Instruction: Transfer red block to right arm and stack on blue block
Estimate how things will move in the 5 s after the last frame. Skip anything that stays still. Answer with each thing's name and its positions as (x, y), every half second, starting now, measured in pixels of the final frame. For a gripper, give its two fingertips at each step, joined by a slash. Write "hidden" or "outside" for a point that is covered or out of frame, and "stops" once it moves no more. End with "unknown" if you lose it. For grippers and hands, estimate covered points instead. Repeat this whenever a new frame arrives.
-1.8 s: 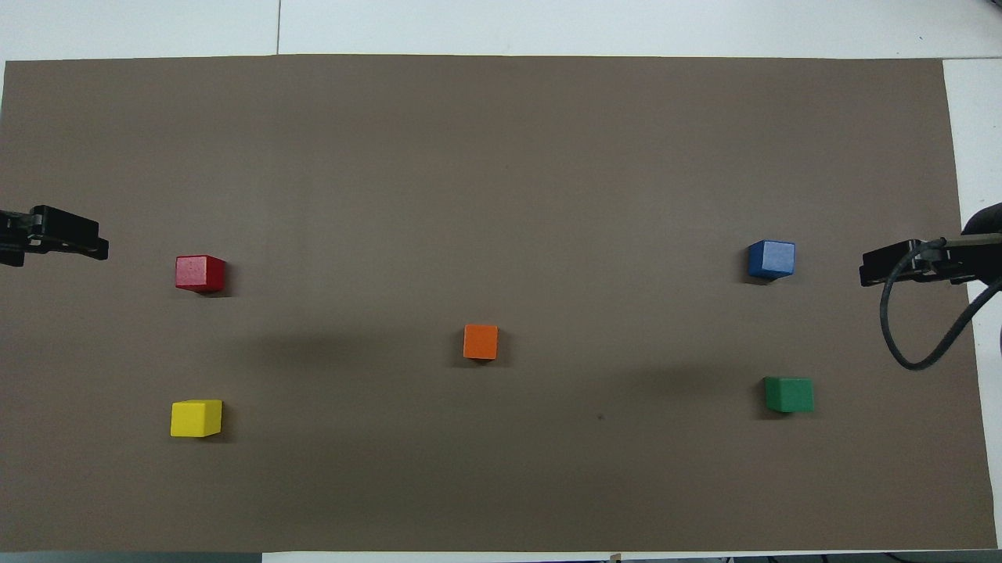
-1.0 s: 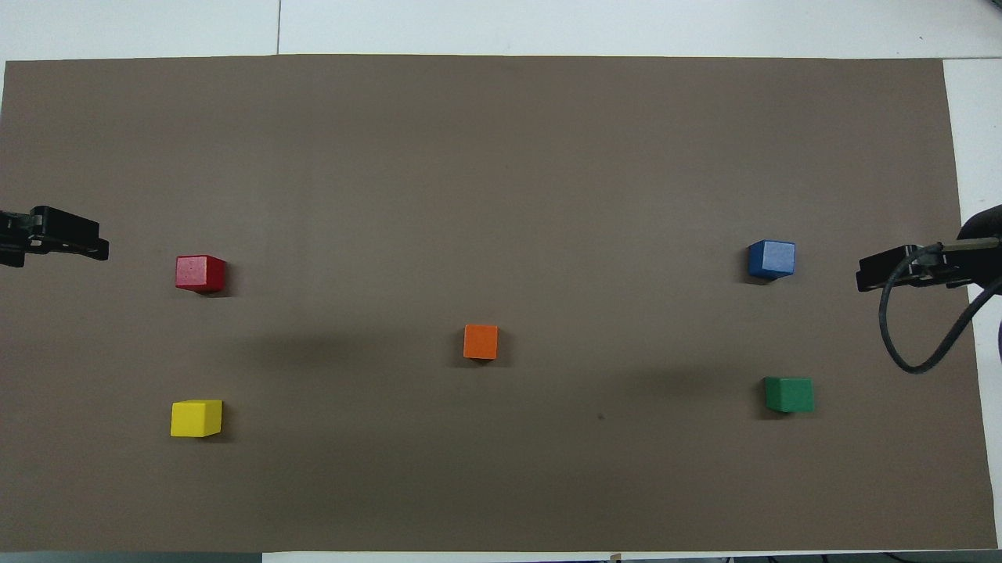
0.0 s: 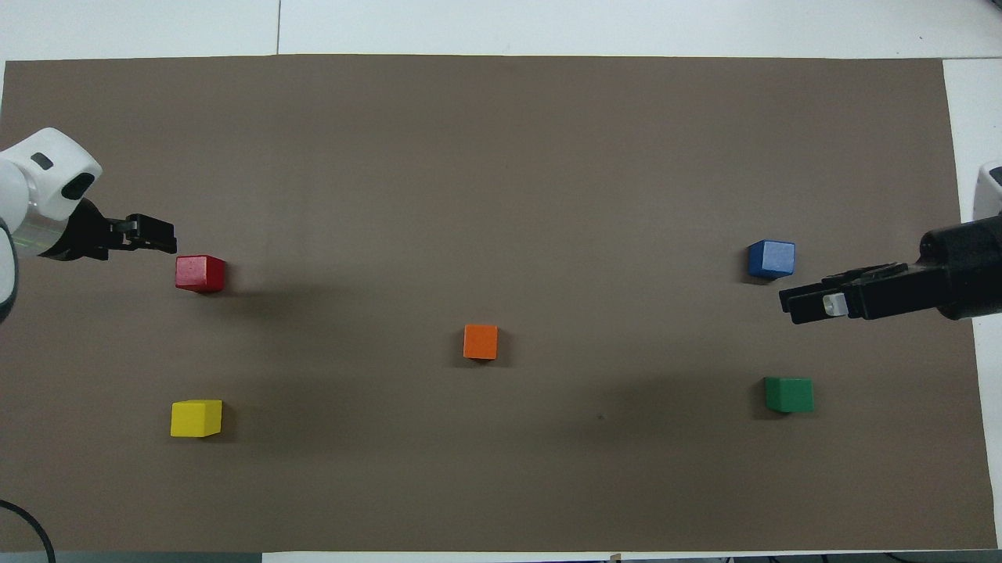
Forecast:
red block: (200, 274) (200, 274) (200, 274) (200, 274) (201, 272) (203, 267) (223, 275) (283, 264) (380, 266) (457, 277) (512, 285)
robot's left gripper: (169, 244)/(105, 250) (201, 270)/(142, 275) (216, 279)/(160, 281) (223, 277)/(169, 278) (218, 277)/(187, 278) (223, 260)/(194, 275) (244, 254)/(222, 291) (300, 243)/(290, 292) (393, 242)/(396, 288) (463, 245)/(478, 289) (517, 260)/(535, 304)
robot's right gripper: (778, 302)/(787, 311) (680, 297)/(743, 299) (598, 298)/(664, 289) (550, 296)/(608, 283) (540, 280)/(594, 263) (529, 284)/(581, 261) (520, 288)/(569, 264) (513, 284)/(559, 264) (507, 287)/(553, 267) (502, 288)/(545, 269) (499, 289)/(542, 270)

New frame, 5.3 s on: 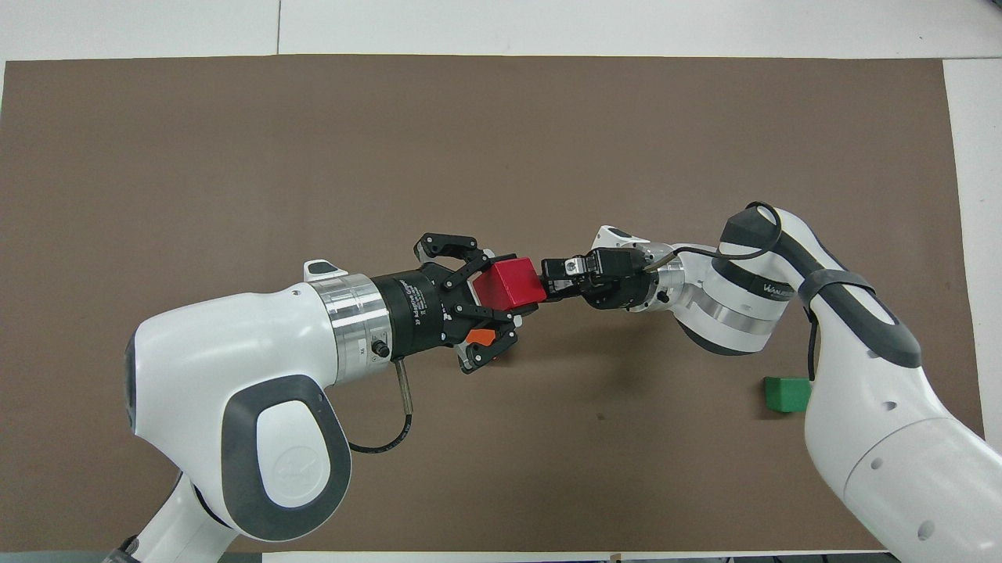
red block: (509, 285) (519, 283) (521, 279) (513, 278) (514, 271) (596, 259) (741, 246) (780, 231) (780, 220) (786, 234) (787, 251)
robot's left gripper: (512, 259)/(531, 301) (524, 258)/(544, 298) (523, 254)/(543, 294) (506, 239)/(543, 307) (441, 228)/(471, 296) (312, 224)/(335, 292) (258, 237)/(268, 308) (221, 236)/(189, 297) (177, 251)/(111, 289) (144, 256)/(64, 275) (172, 273)/(97, 291)
robot's right gripper: (499, 289)/(542, 270) (497, 286)/(533, 270) (496, 281)/(522, 269) (487, 279)/(511, 269) (486, 262)/(504, 252) (571, 263)/(572, 252) (735, 244)/(712, 233) (793, 218)/(751, 214) (800, 203)/(761, 204) (804, 235)/(768, 234) (809, 244)/(772, 243)

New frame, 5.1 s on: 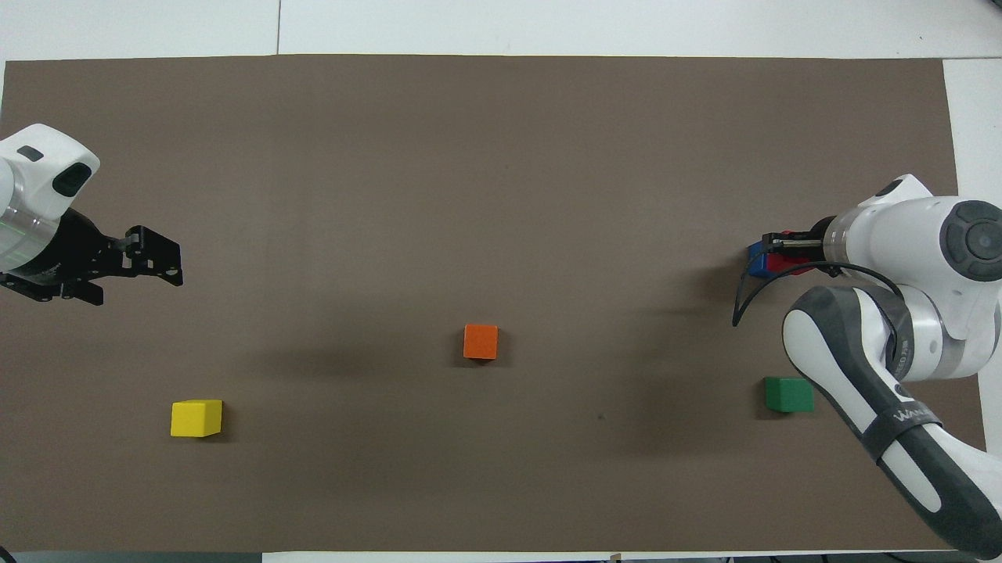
robot's left gripper: (174, 276)/(99, 294) (162, 274)/(85, 293) (148, 255)/(70, 276) (147, 266)/(64, 279) (147, 266)/(64, 278) (147, 266)/(64, 278) (144, 268)/(61, 280) stops
robot's right gripper: (808, 246)/(772, 244) (806, 249)/(770, 247) (804, 249)/(768, 247) (804, 248)/(768, 247) (804, 247)/(768, 246) (803, 244)/(767, 242) (802, 243)/(767, 242) (815, 249)/(757, 246) (843, 241)/(779, 236) (888, 255)/(814, 249) (948, 284)/(861, 277)

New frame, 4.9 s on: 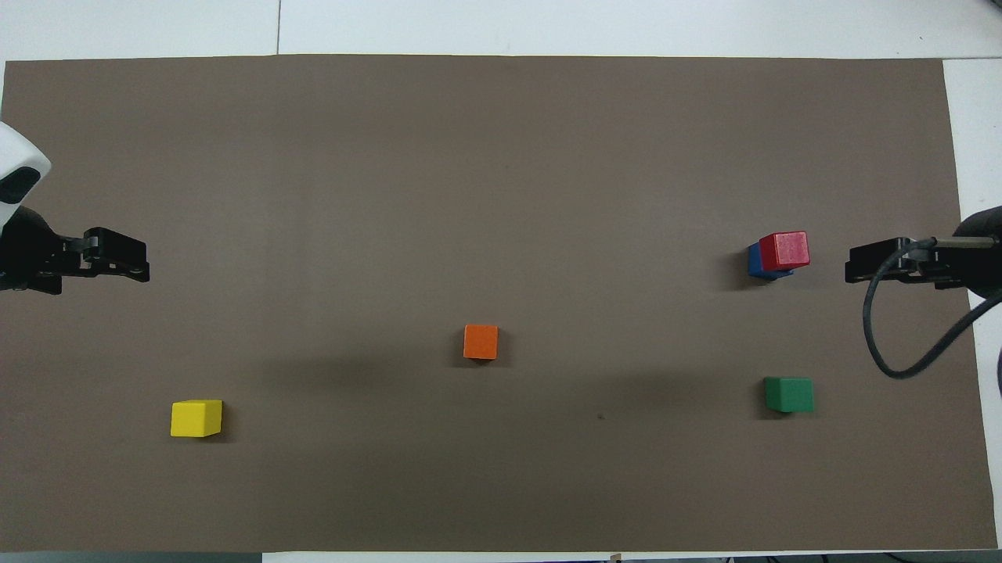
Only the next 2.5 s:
robot's right gripper: (938, 279)/(853, 273) (949, 279)/(862, 273) (956, 262)/(869, 254) (959, 260)/(872, 253) (967, 260)/(881, 252) (967, 257)/(881, 255)

